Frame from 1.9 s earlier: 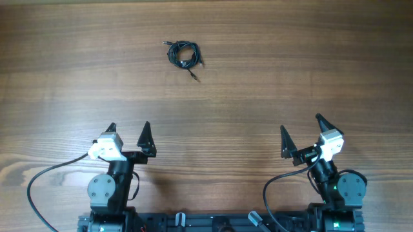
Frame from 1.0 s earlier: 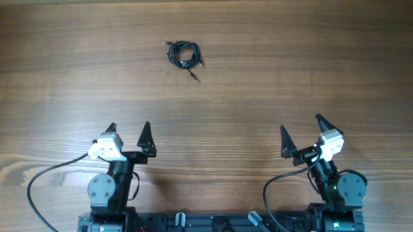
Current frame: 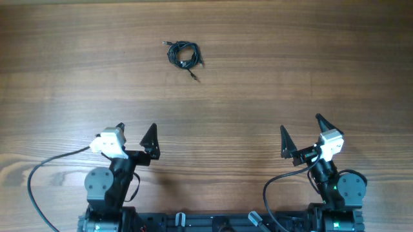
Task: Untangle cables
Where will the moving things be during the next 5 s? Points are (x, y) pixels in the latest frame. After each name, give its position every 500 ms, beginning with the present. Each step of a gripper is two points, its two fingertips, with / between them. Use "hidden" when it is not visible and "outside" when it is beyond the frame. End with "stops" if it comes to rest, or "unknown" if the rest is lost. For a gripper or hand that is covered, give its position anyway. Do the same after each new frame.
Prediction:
black coiled cable bundle: (185, 56) (185, 56) (185, 56) (185, 56) (185, 56) (184, 69) (182, 82) (181, 94) (182, 95) (188, 97) (194, 99)
robot's left gripper: (123, 123)/(154, 124) (125, 106)/(155, 101) (143, 59)/(175, 55) (159, 20)/(188, 16) (165, 49)/(178, 45) (174, 66)/(174, 66) (156, 90)/(178, 83) (159, 85)/(177, 87) (170, 104)/(171, 104) (171, 96)/(172, 96) (179, 100)/(179, 100)

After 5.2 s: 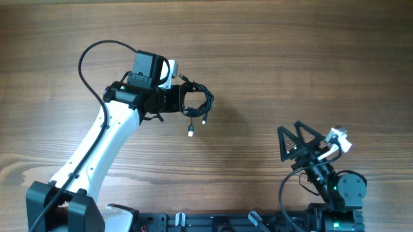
black coiled cable bundle: (197, 101) (203, 106) (206, 115) (210, 122) (216, 124) (216, 119) (217, 111) (202, 93) (205, 95) (212, 100) (209, 96)
robot's left gripper: (180, 100)/(181, 100) (181, 100)/(182, 100) (197, 109)/(197, 109) (201, 111)/(201, 111) (211, 115)/(211, 115) (215, 100)/(215, 100) (215, 94)/(215, 94) (190, 81)/(190, 81) (196, 88)/(196, 88) (167, 74)/(184, 71) (179, 88)/(192, 90)
robot's right gripper: (281, 127)/(296, 123) (282, 110)/(296, 119) (235, 109)/(239, 105) (219, 101)/(224, 103) (222, 103)/(222, 103) (224, 112)/(224, 112) (219, 118)/(220, 119) (236, 95)/(246, 103) (212, 104)/(221, 106) (219, 102)/(220, 103) (215, 97)/(217, 97)

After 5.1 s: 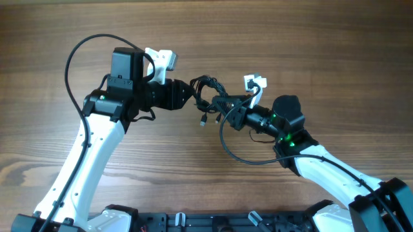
black coiled cable bundle: (208, 95) (204, 100) (196, 97) (194, 103) (203, 107) (212, 98) (207, 94) (193, 92) (203, 105) (208, 108) (200, 102)
robot's left gripper: (180, 88)/(193, 91) (187, 95)/(196, 98) (175, 90)/(175, 90) (181, 99)/(181, 99) (194, 100)/(195, 101) (184, 95)/(206, 86) (206, 105)/(213, 98) (183, 93)/(184, 93) (201, 99)/(201, 99) (196, 100)/(197, 101) (209, 101)/(209, 101)
robot's right gripper: (214, 99)/(215, 98) (210, 102)/(210, 102) (214, 111)/(227, 113) (209, 104)/(218, 101) (209, 108)/(209, 108) (221, 94)/(222, 94) (222, 93)/(222, 94) (240, 85)/(250, 91) (233, 102)/(237, 104) (221, 101)/(221, 102) (217, 101)/(219, 106)

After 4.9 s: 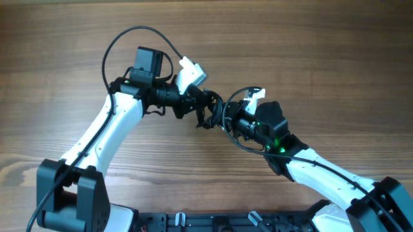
black coiled cable bundle: (210, 109) (194, 93) (209, 94) (188, 82) (192, 89) (194, 89) (203, 93) (203, 93) (211, 95) (212, 97) (190, 87)
robot's left gripper: (210, 101)/(210, 102) (174, 87)/(174, 86) (202, 99)/(203, 99) (175, 88)/(176, 87) (180, 93)/(181, 93) (181, 93)/(182, 92) (191, 96)/(192, 95) (189, 95)/(190, 94) (197, 94)/(198, 94) (200, 96)/(201, 95) (166, 89)/(167, 88)
robot's right gripper: (210, 105)/(210, 105) (216, 102)/(224, 107) (212, 114)/(212, 114) (223, 134)/(223, 134) (237, 136)/(237, 136) (235, 126)/(241, 131) (229, 117)/(238, 118) (210, 109)/(216, 108) (215, 105)/(220, 106) (219, 110)/(219, 110) (223, 104)/(228, 106)

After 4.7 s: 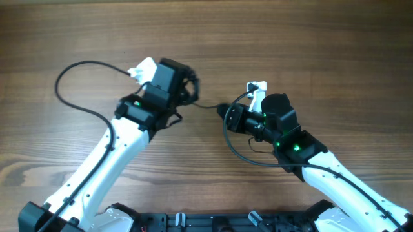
black coiled cable bundle: (185, 88) (195, 86) (201, 91) (209, 97) (217, 103) (217, 106) (212, 104) (212, 103) (211, 101) (214, 101) (220, 105)
robot's left gripper: (172, 90)/(173, 90) (180, 85)/(181, 85) (189, 86)/(190, 86) (211, 96)/(211, 96) (204, 93)/(205, 93) (208, 97)/(209, 97) (203, 97)/(204, 96) (185, 87)/(186, 87) (196, 92)/(196, 92) (198, 93)/(199, 93) (208, 96)/(209, 96)
robot's right gripper: (219, 108)/(219, 108) (219, 103)/(225, 104) (216, 106)/(221, 107) (219, 105)/(220, 106) (225, 97)/(234, 100) (222, 101)/(223, 102) (213, 99)/(214, 99) (222, 99)/(236, 105) (209, 107)/(223, 107) (207, 103)/(220, 103) (218, 107)/(230, 110)

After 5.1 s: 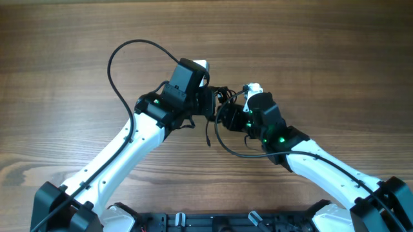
black coiled cable bundle: (221, 105) (214, 97) (225, 93) (206, 92) (216, 102) (218, 104) (219, 105) (229, 105) (211, 100) (203, 110) (204, 115)
robot's left gripper: (210, 97)/(210, 97) (197, 97)/(198, 96) (214, 95)/(214, 95) (196, 88)/(196, 88) (211, 97)/(212, 98) (210, 97)/(210, 97) (207, 97)/(208, 97) (225, 95)/(225, 95) (201, 91)/(201, 91) (201, 108)/(201, 108) (201, 109)/(202, 109)
robot's right gripper: (220, 108)/(229, 110) (219, 98)/(221, 98) (234, 85)/(235, 87) (226, 91)/(232, 93) (225, 92)/(231, 93) (223, 96)/(227, 96) (219, 99)/(219, 99) (226, 98)/(227, 98) (237, 96)/(248, 102) (214, 113)/(229, 112) (213, 113)/(223, 108)

